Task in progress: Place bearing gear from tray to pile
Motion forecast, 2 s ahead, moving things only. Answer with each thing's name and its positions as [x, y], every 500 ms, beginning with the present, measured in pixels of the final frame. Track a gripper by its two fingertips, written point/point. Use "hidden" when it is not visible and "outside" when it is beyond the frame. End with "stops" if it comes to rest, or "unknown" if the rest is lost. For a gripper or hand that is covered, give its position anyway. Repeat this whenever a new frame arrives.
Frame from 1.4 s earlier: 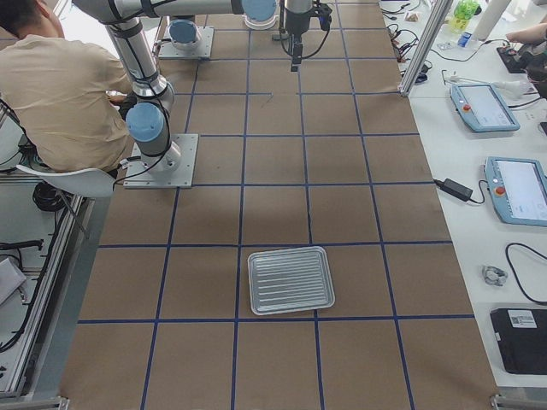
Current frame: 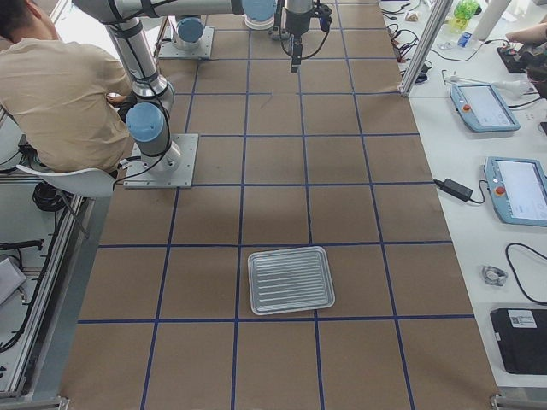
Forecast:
robot's left gripper: [275, 20]/[274, 30] [287, 1]/[287, 10] outside outside outside

